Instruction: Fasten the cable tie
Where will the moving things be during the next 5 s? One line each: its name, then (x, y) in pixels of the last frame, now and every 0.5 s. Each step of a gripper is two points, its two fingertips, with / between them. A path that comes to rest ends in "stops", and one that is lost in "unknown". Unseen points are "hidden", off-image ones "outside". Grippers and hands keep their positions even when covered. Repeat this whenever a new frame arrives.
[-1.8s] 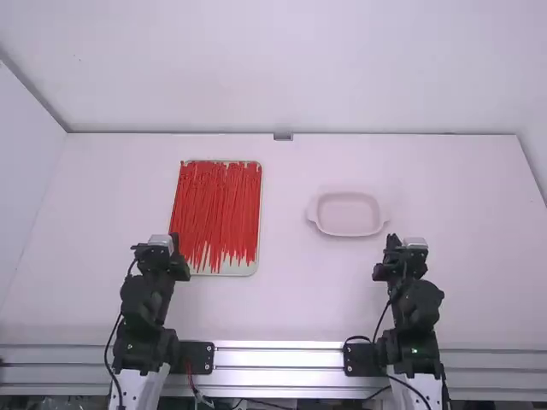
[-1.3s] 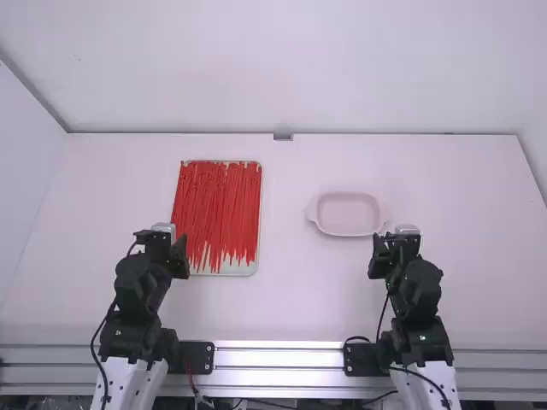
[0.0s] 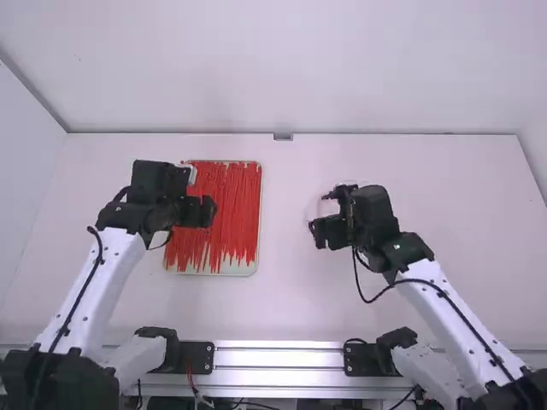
robot's left gripper: (183, 207)/(216, 209) (186, 191)/(221, 191) (198, 169)/(229, 169) (211, 179)/(230, 177) (219, 183)/(228, 182) (220, 182)/(227, 182) (221, 180)/(227, 180) (221, 185)/(227, 184) stops
robot's right gripper: (309, 226)/(340, 215) (297, 212)/(330, 197) (296, 208)/(329, 195) (297, 210)/(330, 198) stops

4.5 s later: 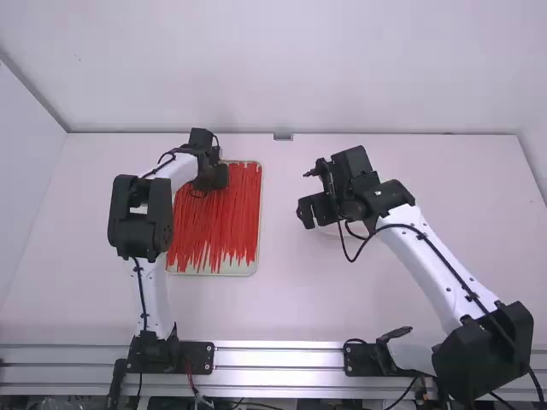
red cable tie: (203, 214) (203, 214) (204, 213) (205, 213) (203, 207) (200, 205) (208, 214) (235, 217) (264, 217) (276, 208) (290, 200)
robot's left gripper: (220, 184)/(225, 183) (221, 185)/(224, 185) (223, 185)/(226, 185) (223, 186)/(225, 186) (219, 178)/(220, 177) (199, 143)/(200, 143) (191, 169)/(193, 169) (230, 164)/(232, 164) (249, 164)/(250, 164) (249, 162)/(251, 162) (232, 145)/(247, 146)
robot's right gripper: (298, 213)/(331, 200) (298, 213)/(331, 200) (298, 213)/(331, 201) (298, 213)/(331, 201) (298, 213)/(330, 200) (296, 208)/(329, 196) (279, 202)/(308, 189) (249, 207)/(274, 189) (256, 198)/(266, 192) (261, 193)/(261, 193) (280, 184)/(280, 184)

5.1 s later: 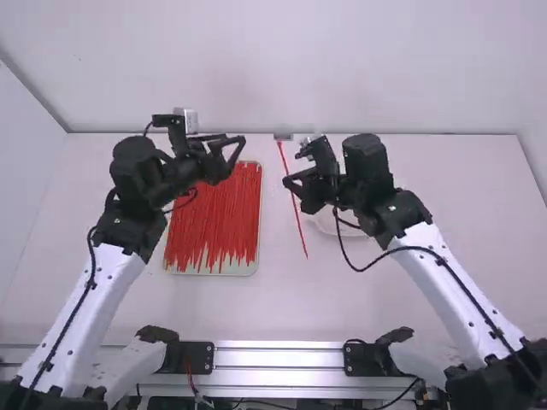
red cable tie: (292, 198) (298, 175) (291, 163) (285, 164) (285, 164) (285, 164) (285, 164) (285, 163) (285, 164) (271, 141) (273, 120)
robot's left gripper: (227, 136)/(243, 139) (260, 113)/(268, 133) (287, 117)/(287, 137) (288, 122)/(288, 130) (289, 125)/(289, 126) (289, 123)/(289, 128) (288, 123)/(288, 127) (284, 123)/(284, 124) (283, 122)/(283, 122) (258, 93)/(258, 93) (260, 62)/(260, 62)
robot's right gripper: (283, 180)/(283, 180) (291, 157)/(291, 157) (280, 152)/(280, 152) (277, 153)/(277, 153) (276, 152)/(276, 152) (276, 153)/(276, 153) (276, 152)/(276, 152) (276, 152)/(276, 152) (275, 157)/(278, 147) (292, 173)/(302, 130) (296, 193)/(297, 144)

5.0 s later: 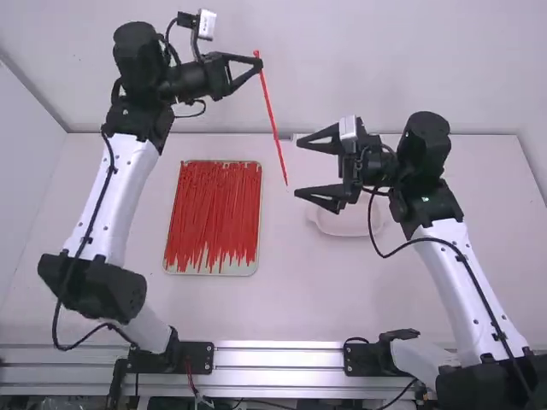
red cable tie: (273, 120) (276, 141) (279, 162) (283, 159) (288, 161) (288, 160) (286, 156) (287, 154) (289, 151) (289, 149) (290, 146)
robot's left gripper: (260, 62)/(260, 62) (268, 84)/(268, 84) (277, 104)/(277, 104) (279, 103)/(279, 103) (286, 105)/(286, 105) (286, 105)/(286, 105) (286, 111)/(286, 111) (287, 131)/(287, 131) (291, 134)/(291, 134) (292, 128)/(292, 128) (295, 122)/(295, 122)
robot's right gripper: (296, 193)/(297, 144) (296, 199)/(297, 144) (296, 203)/(296, 157) (289, 208)/(288, 179) (289, 202)/(288, 191) (288, 197)/(288, 197) (286, 197)/(286, 197) (285, 182)/(285, 182) (290, 161)/(290, 161) (292, 154)/(292, 154) (285, 156)/(285, 156)

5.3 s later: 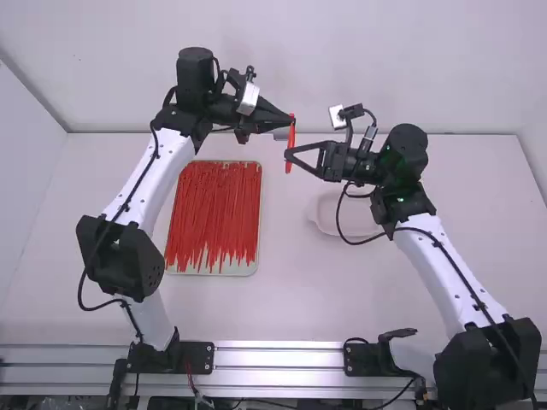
red cable tie: (291, 144) (294, 144) (296, 145) (296, 146) (297, 147) (298, 150) (299, 152) (303, 154) (304, 156) (306, 165) (310, 176)
robot's left gripper: (295, 121)/(295, 121) (295, 121)/(295, 121) (303, 121)/(303, 121) (302, 123)/(302, 123) (302, 125)/(302, 125) (300, 134)/(300, 134) (303, 142)/(303, 142) (307, 146)/(307, 146) (308, 147)/(308, 147) (309, 162)/(309, 162) (318, 169)/(318, 169)
robot's right gripper: (286, 153)/(286, 153) (291, 152)/(291, 152) (291, 151)/(291, 151) (291, 151)/(291, 151) (291, 150)/(291, 150) (297, 147)/(297, 147) (297, 147)/(297, 147) (303, 147)/(303, 147) (306, 148)/(306, 149) (313, 147)/(314, 149) (313, 149)/(313, 150)

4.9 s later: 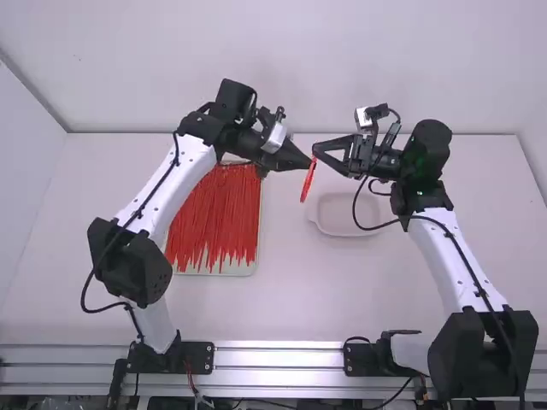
robot's left gripper: (315, 166)/(315, 166) (319, 168)/(319, 168) (318, 162)/(318, 162) (317, 159)/(317, 159) (317, 159)/(317, 159) (314, 161)/(314, 161) (313, 169)/(313, 169) (305, 201)/(305, 201) (298, 194)/(298, 194) (289, 168)/(288, 175) (300, 173)/(296, 189)
robot's right gripper: (313, 149)/(313, 151) (309, 151)/(309, 151) (313, 149)/(313, 149) (314, 147)/(314, 147) (315, 146)/(315, 146) (314, 145)/(314, 145) (316, 140)/(316, 140) (321, 136)/(321, 136) stops

